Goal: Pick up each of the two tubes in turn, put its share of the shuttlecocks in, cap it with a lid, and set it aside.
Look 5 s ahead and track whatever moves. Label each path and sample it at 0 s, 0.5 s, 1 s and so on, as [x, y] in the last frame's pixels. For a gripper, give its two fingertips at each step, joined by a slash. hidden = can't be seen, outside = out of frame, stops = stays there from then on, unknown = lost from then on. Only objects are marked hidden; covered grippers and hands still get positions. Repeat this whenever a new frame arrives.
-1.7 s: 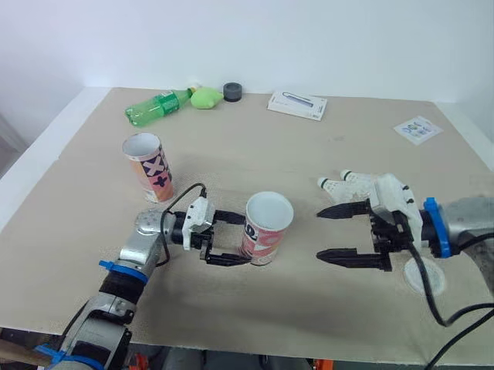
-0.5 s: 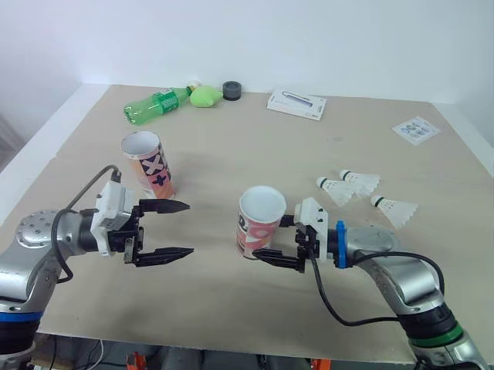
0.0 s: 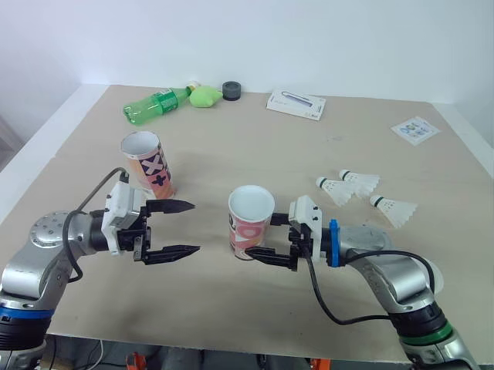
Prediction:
pink capped tube with ring pattern: [250, 223] [339, 184] [429, 145] [480, 157] [481, 191] [480, 201] [473, 198] [468, 195] [465, 195] stops
left gripper: [195, 206]/[201, 247] [213, 203]/[218, 243] [230, 199]/[235, 238] [246, 192]/[252, 229] [251, 188]/[259, 223] [251, 183]/[258, 218] [252, 180]/[259, 215] [252, 180]/[259, 215] [222, 184]/[235, 212] [172, 189]/[194, 207] [122, 195]/[154, 202]
right gripper: [252, 218]/[245, 251] [334, 182]/[325, 208] [417, 147]/[405, 165] [469, 155]/[456, 170] [474, 183]/[459, 198] [474, 193]/[455, 207] [468, 195]/[440, 209] [479, 220]/[443, 218] [437, 224]/[403, 225] [359, 215]/[334, 230] [282, 207]/[265, 236]

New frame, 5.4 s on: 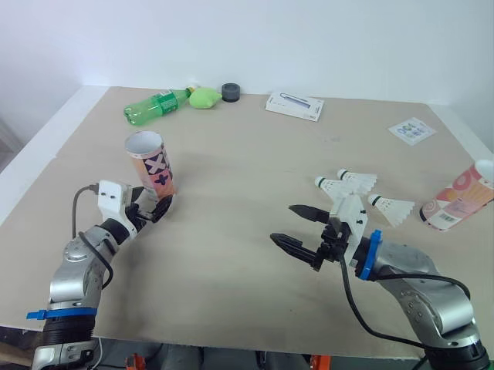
pink tube with navy X pattern: [150, 167] [154, 165] [158, 165] [188, 184] [217, 203] [231, 211] [230, 212] [216, 214] [224, 214] [232, 214] [240, 214]
white shuttlecock: [337, 190] [337, 190] [337, 190] [337, 190] [337, 190] [337, 190] [332, 190] [310, 193] hidden hidden hidden
white round lid: hidden hidden hidden hidden [424, 274] hidden hidden hidden hidden hidden [437, 284]
left gripper: [144, 187]/[173, 195] [153, 173]/[181, 178] [155, 170]/[184, 175] [189, 188]/[205, 203] [223, 206]/[226, 230] [236, 214]/[233, 242] [233, 216]/[229, 243] [220, 220]/[212, 244] [226, 220]/[218, 244] [232, 220]/[225, 244] [239, 220]/[231, 244]
right gripper: [289, 207]/[269, 235] [293, 206]/[273, 235] [294, 208]/[275, 237] [323, 206]/[300, 230] [353, 204]/[325, 223] [354, 199]/[324, 212] [335, 193]/[308, 202] [310, 200]/[307, 204] [306, 190]/[301, 209] [302, 180]/[295, 214] [297, 170]/[289, 219]

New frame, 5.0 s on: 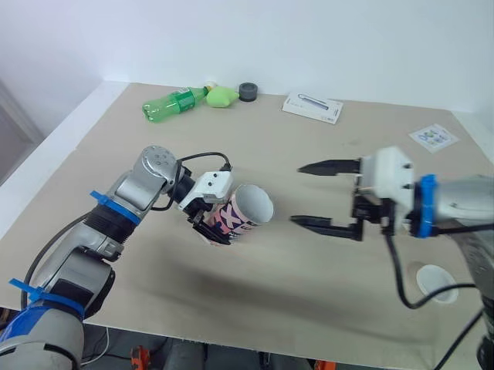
pink tube with navy X pattern: [240, 214] [251, 216] [257, 215] [258, 214] [258, 214] [258, 214] [257, 212] stops
white shuttlecock: hidden [411, 217] [409, 215] [410, 204] [412, 192] [415, 180] [320, 178] [269, 201] stops
left gripper: [239, 220]/[231, 244] [249, 223]/[242, 247] [255, 220]/[248, 244] [256, 219]/[250, 243] [257, 219]/[250, 243] [257, 219]/[250, 243] [257, 217]/[250, 241] stops
right gripper: [297, 170]/[289, 219] [398, 202]/[373, 232] [425, 221]/[395, 240] [420, 214]/[398, 228] [411, 202]/[399, 211] [403, 190]/[401, 193] [320, 194]/[317, 198] [285, 183]/[286, 210] [339, 180]/[329, 213] [378, 200]/[358, 217] [375, 191]/[357, 202]

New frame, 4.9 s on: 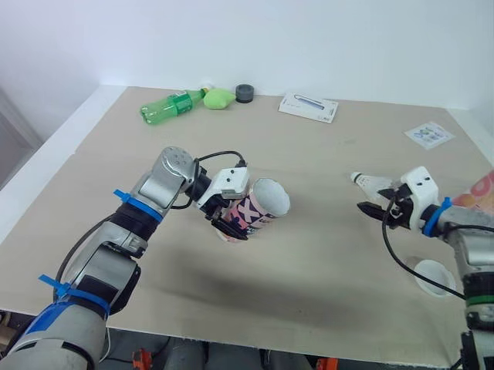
pink tube with navy X pattern: [254, 210] [254, 210] [254, 210] [255, 210] [257, 210] [260, 210] [258, 212] [259, 210] [259, 210] [261, 210] [265, 212]
white shuttlecock: [372, 185] [368, 183] [339, 177] [308, 182] [284, 191] [275, 196] [270, 200] [271, 200] hidden [272, 199] [273, 198]
left gripper: [255, 215]/[248, 239] [255, 215]/[248, 239] [255, 214]/[248, 238] [256, 214]/[249, 238] [258, 214]/[251, 238] [262, 215]/[256, 239] [258, 218]/[251, 242] [259, 216]/[252, 240] [260, 216]/[253, 240] [261, 216]/[255, 240] [267, 219]/[261, 244]
right gripper: [377, 191]/[357, 204] [366, 189]/[360, 193] [338, 190]/[336, 193] [312, 196]/[310, 200] [301, 194]/[298, 208] [319, 177]/[315, 215] [313, 187]/[312, 200] [270, 199]/[271, 204] [253, 210]/[256, 215] [268, 201]/[270, 205] [310, 174]/[310, 180]

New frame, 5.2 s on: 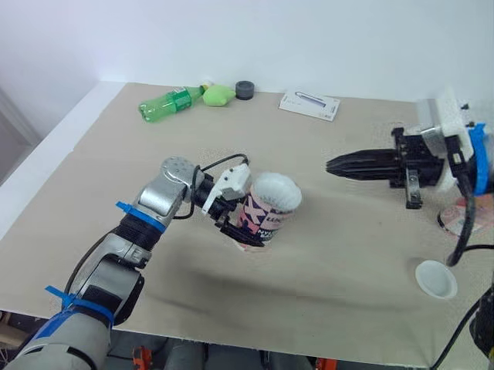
pink capped tube with ring pattern: [476, 202] [476, 202] [476, 202] [476, 202] [476, 202] [474, 200] [474, 200] [473, 200] [471, 198] [470, 197] [467, 196]
pink tube with navy X pattern: [267, 213] [277, 222] [285, 230] [289, 231] [291, 232] [290, 230] [291, 227] [293, 225] [295, 224] [292, 224] [290, 224]
white shuttlecock: [274, 197] [282, 208] [289, 216] [292, 219] [295, 220] [294, 217] [296, 214] [297, 210] hidden hidden hidden
white round lid: [436, 279] [436, 277] [436, 276] [437, 276] [439, 276] [426, 269] [373, 242] [326, 217] [303, 203] [299, 204] [297, 203]
left gripper: [269, 220]/[264, 245] [282, 226]/[278, 253] [292, 231]/[289, 260] [295, 233]/[292, 262] [297, 233]/[295, 262] [297, 231]/[294, 260] [298, 229]/[295, 258] [299, 228]/[296, 256] [297, 228]/[293, 257] [296, 227]/[292, 255] [294, 224]/[290, 253]
right gripper: [326, 163]/[326, 170] [380, 192]/[379, 197] [431, 222]/[426, 228] [460, 250]/[445, 265] [443, 252]/[434, 264] [427, 255]/[425, 259] [368, 221]/[367, 226] [315, 192]/[316, 198] [289, 183]/[291, 188] [282, 188]/[284, 193] [279, 190]/[283, 194]

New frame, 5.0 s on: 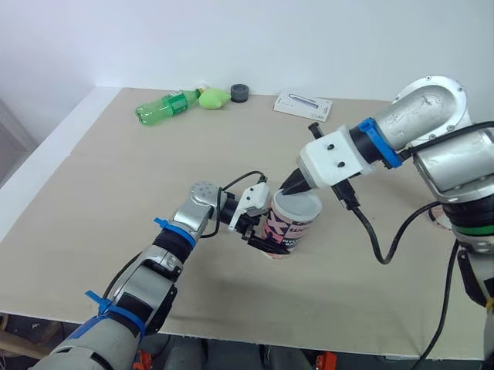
pink tube with navy X pattern: [290, 224] [290, 224] [290, 224] [290, 223] [290, 223] [289, 223] [289, 222] [288, 221] [284, 221] [282, 222] [280, 222]
white round lid: [297, 203] [297, 203] [297, 203] [297, 203] [296, 203] [295, 203] [294, 201] [293, 200] [290, 201] [287, 202] [285, 203]
left gripper: [294, 224]/[290, 253] [294, 224]/[290, 253] [294, 224]/[290, 253] [294, 224]/[290, 253] [294, 224]/[290, 252] [293, 224]/[289, 252] [293, 223]/[290, 252] [293, 223]/[290, 251] [291, 221]/[288, 255] [257, 216]/[256, 252] [232, 213]/[232, 248]
right gripper: [279, 190]/[283, 194] [276, 176]/[282, 190] [272, 163]/[281, 186] [277, 173]/[285, 193] [284, 189]/[290, 202] [292, 206]/[295, 212] [291, 203]/[295, 208] [289, 196]/[292, 200] [328, 192]/[331, 212] [325, 214]/[323, 246] [316, 231]/[310, 269]

